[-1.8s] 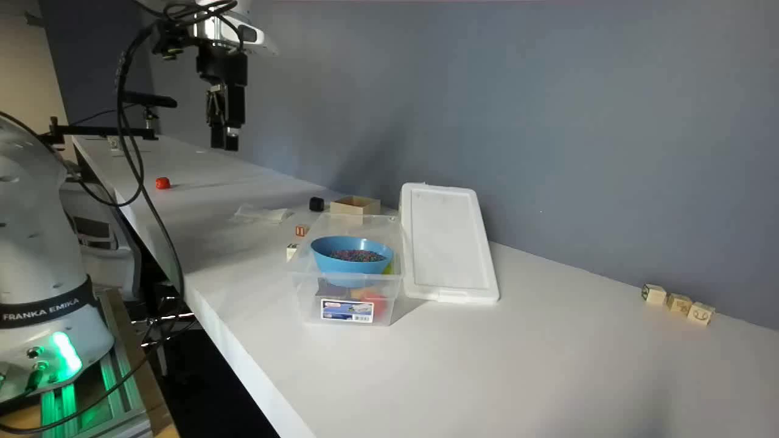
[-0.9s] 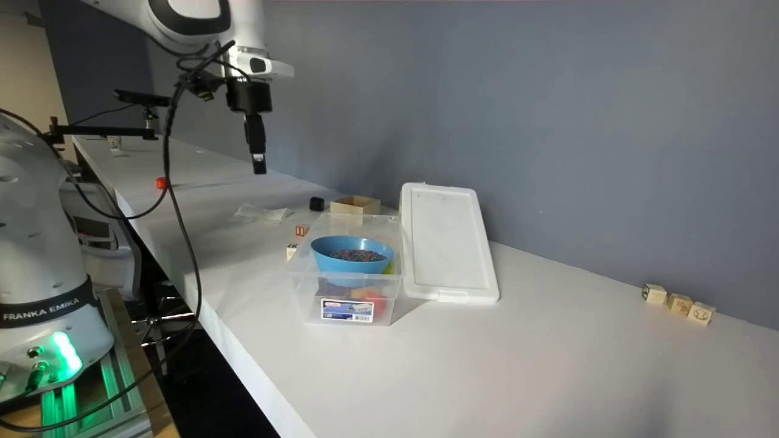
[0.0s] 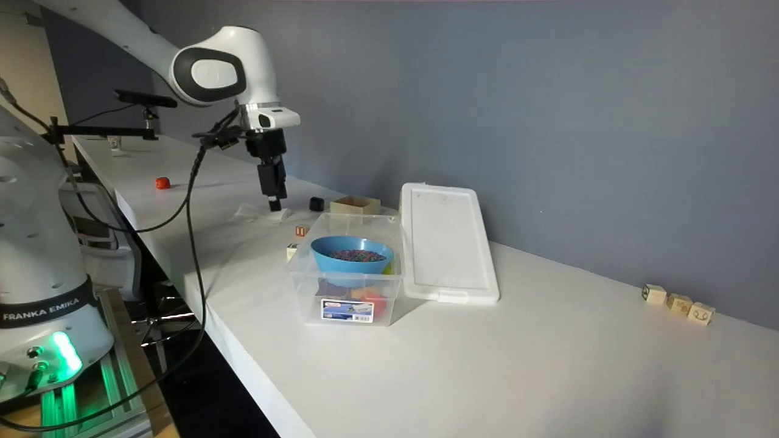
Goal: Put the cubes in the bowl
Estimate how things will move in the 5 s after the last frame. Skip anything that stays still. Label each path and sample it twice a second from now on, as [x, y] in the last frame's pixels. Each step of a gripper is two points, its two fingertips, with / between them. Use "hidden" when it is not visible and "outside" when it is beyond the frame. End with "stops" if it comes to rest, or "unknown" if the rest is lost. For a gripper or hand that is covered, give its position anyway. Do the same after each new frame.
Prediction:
pale wooden letter cube: [292, 252] [292, 252] [292, 252] [294, 243] [297, 235] [310, 225] [325, 215] [333, 209] hidden hidden hidden
gripper: [278, 210]/[283, 199] [288, 241]/[298, 224] [286, 257]/[296, 240] [293, 257]/[301, 245] [298, 245]/[301, 240] [317, 187]/[319, 180] [335, 197]/[338, 191] [337, 222]/[339, 216] [333, 218]/[337, 205] [291, 215]/[296, 203] [296, 235]/[302, 223]

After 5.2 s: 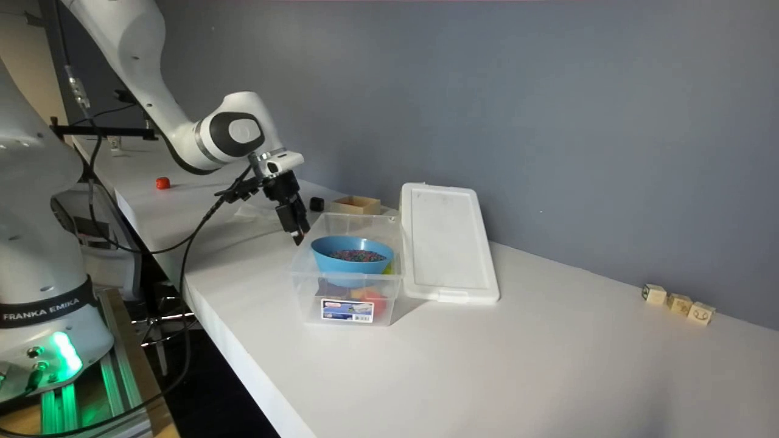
small wooden cube: hidden hidden hidden hidden [306, 207] [325, 175] [332, 200] [338, 223] hidden hidden hidden
gripper: [302, 242]/[307, 231] [308, 253]/[313, 242] [316, 260]/[319, 251] [312, 252]/[314, 247] [310, 207]/[311, 202] [333, 176]/[336, 172] [340, 207]/[344, 202] [342, 227]/[346, 221] [330, 205]/[336, 194] [307, 216]/[303, 208] [302, 221]/[288, 212]

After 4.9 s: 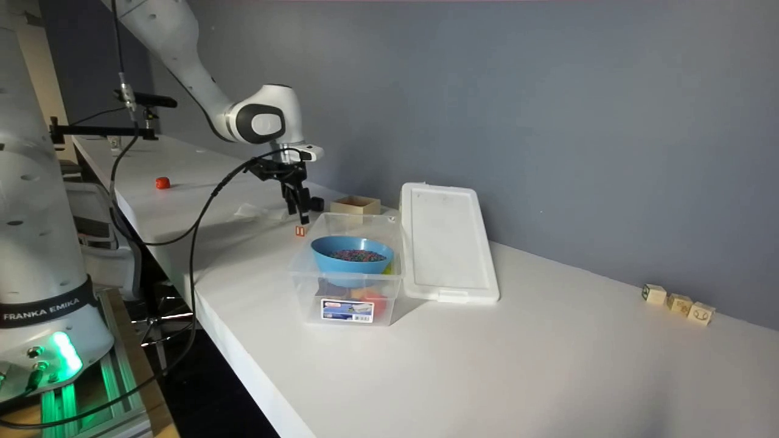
wooden cube with red letter: [301, 231] [301, 231] [301, 231] [301, 231] [301, 231] [302, 226] [313, 203] [338, 186] [352, 210] hidden hidden
gripper: [305, 223]/[294, 214] [307, 225]/[290, 220] [304, 229]/[285, 222] [308, 230]/[285, 224] [312, 232]/[292, 228] [308, 232]/[300, 230] [317, 206]/[310, 204] [346, 181]/[342, 178] [358, 212]/[357, 208] [359, 236]/[358, 229] [354, 223]/[353, 211]

